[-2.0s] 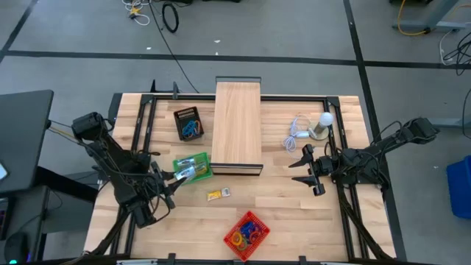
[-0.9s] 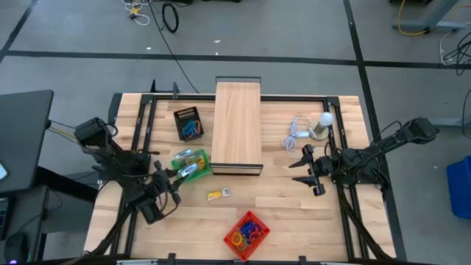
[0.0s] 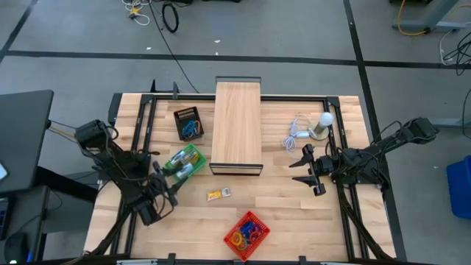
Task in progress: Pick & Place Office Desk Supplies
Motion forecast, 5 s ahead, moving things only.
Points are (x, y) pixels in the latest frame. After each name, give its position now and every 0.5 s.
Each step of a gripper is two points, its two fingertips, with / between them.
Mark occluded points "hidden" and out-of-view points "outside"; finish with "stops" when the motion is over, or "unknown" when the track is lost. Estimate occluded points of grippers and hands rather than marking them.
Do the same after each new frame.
yellow stationery packet: (219, 194) (219, 194) (219, 194) (219, 194) (219, 194) (219, 197) (220, 196) (222, 208) (208, 195) (193, 166) (192, 156)
robot's left gripper: (184, 168)/(188, 176) (191, 177)/(196, 187) (219, 191)/(219, 201) (217, 187)/(218, 197) (216, 190)/(217, 200) (218, 194)/(218, 200) (221, 197)/(221, 200) (221, 199)/(221, 202) (209, 199)/(208, 202) (195, 169)/(195, 171) (192, 156)/(193, 159)

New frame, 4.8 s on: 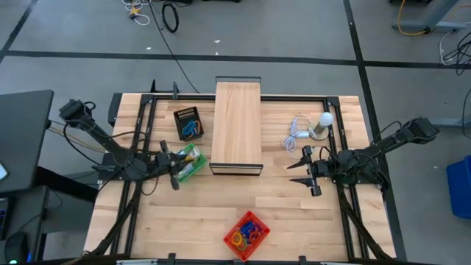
yellow stationery packet: (191, 156) (194, 156) (197, 156) (195, 158) (196, 155) (202, 152) (211, 149) (209, 153) (205, 157) (210, 166) (210, 168)
robot's left gripper: (193, 157)/(194, 160) (193, 157)/(194, 159) (198, 158)/(199, 160) (194, 159)/(195, 162) (187, 162)/(187, 165) (196, 150)/(196, 152) (211, 149)/(211, 152) (219, 158)/(220, 161) (208, 159)/(208, 162) (211, 167)/(211, 170) (211, 170)/(211, 172)
robot's right gripper: (289, 180)/(287, 168) (289, 180)/(287, 168) (289, 179)/(287, 168) (289, 179)/(287, 167) (289, 178)/(287, 167) (290, 175)/(288, 164) (262, 169)/(260, 156) (246, 164)/(243, 155) (242, 164)/(239, 156) (228, 167)/(222, 161) (225, 170)/(218, 165)

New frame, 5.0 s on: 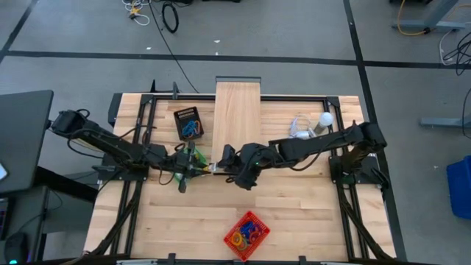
yellow stationery packet: (210, 168) (210, 169) (213, 169) (212, 170) (209, 171) (204, 173) (196, 177) (191, 176) (210, 167) (221, 158) (218, 154)
robot's left gripper: (211, 170)/(211, 172) (212, 170)/(212, 173) (214, 170)/(213, 173) (214, 170)/(213, 172) (214, 169)/(213, 174) (211, 169)/(208, 179) (193, 166)/(191, 177) (185, 171)/(184, 182) (175, 167)/(176, 179) (191, 149)/(194, 161) (197, 140)/(200, 154)
robot's right gripper: (225, 170)/(218, 165) (222, 168)/(217, 165) (221, 168)/(215, 165) (218, 169)/(215, 168) (217, 170)/(215, 169) (213, 171)/(212, 170) (206, 172)/(206, 171) (199, 171)/(199, 169) (225, 166)/(225, 164) (227, 156)/(228, 153) (226, 154)/(226, 152)

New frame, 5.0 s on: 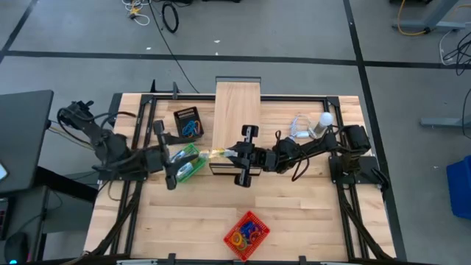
yellow stationery packet: (218, 154) (216, 152) (215, 151) (212, 152) (208, 151) (206, 150) hidden hidden hidden hidden (227, 175)
wooden desk shelf: (237, 125) (237, 125) (237, 125) (237, 125) (237, 125) (237, 125) (237, 125) (237, 125) (237, 125) (243, 128) (253, 132)
robot's left gripper: (197, 140)/(200, 154) (202, 143)/(204, 157) (207, 142)/(208, 155) (207, 146)/(207, 150) (207, 148)/(207, 151) (200, 150)/(200, 153) (195, 156)/(195, 159) (198, 156)/(198, 159) (201, 155)/(201, 157) (215, 164)/(216, 165) (224, 169)/(224, 171)
robot's right gripper: (226, 154)/(226, 152) (224, 152)/(224, 149) (220, 152)/(220, 150) (219, 153)/(219, 150) (217, 157)/(218, 150) (211, 165)/(211, 148) (224, 176)/(220, 160) (270, 166)/(268, 150) (287, 174)/(285, 159) (292, 182)/(290, 167) (293, 184)/(291, 169)

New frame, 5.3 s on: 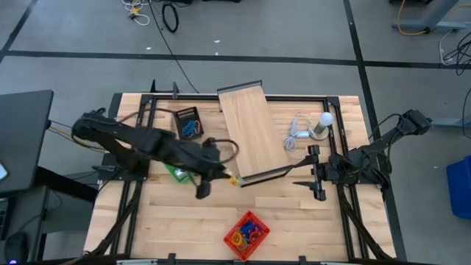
yellow stationery packet: (233, 180) (216, 199) (207, 188) (199, 169) (197, 159) (187, 159) hidden (184, 158) (184, 158) hidden hidden
robot's left gripper: (230, 175)/(230, 178) (208, 185)/(207, 188) (210, 173)/(210, 175) (196, 158)/(197, 160) (197, 153)/(198, 154) (191, 148)/(192, 150) (190, 150)/(191, 152) (191, 154)/(192, 155) (191, 152)/(194, 158) (191, 145)/(195, 151) (211, 160)/(210, 169)
robot's right gripper: (293, 183)/(291, 168) (293, 182)/(291, 167) (294, 181)/(292, 165) (292, 177)/(292, 162) (292, 176)/(292, 161) (292, 175)/(292, 160) (292, 175)/(292, 160) (290, 172)/(290, 158) (290, 174)/(290, 159) (290, 174)/(290, 160) (285, 183)/(284, 169)

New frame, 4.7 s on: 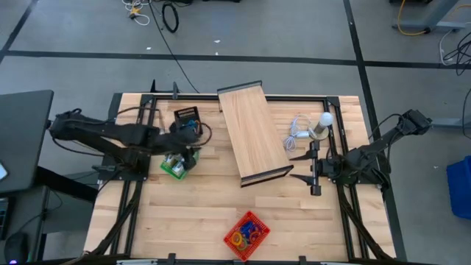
red basket of colored bands: (247, 236) (247, 236) (247, 236) (247, 236) (247, 236) (247, 236) (244, 233) (242, 239) (245, 217) (249, 188) (254, 159)
robot's left gripper: (198, 141)/(201, 148) (212, 167)/(211, 176) (214, 170)/(212, 180) (214, 169)/(212, 178) (213, 167)/(212, 176) (206, 159)/(205, 169) (206, 159)/(205, 169) (206, 159)/(205, 169) (204, 167)/(202, 177) stops
robot's right gripper: (290, 175)/(290, 160) (280, 193)/(277, 179) (271, 224)/(265, 210) (267, 242)/(259, 230) (266, 242)/(259, 231) (264, 239)/(256, 229) (260, 237)/(259, 236) (260, 241)/(260, 241) (251, 258)/(250, 258) (259, 209)/(259, 209) (267, 170)/(267, 170)

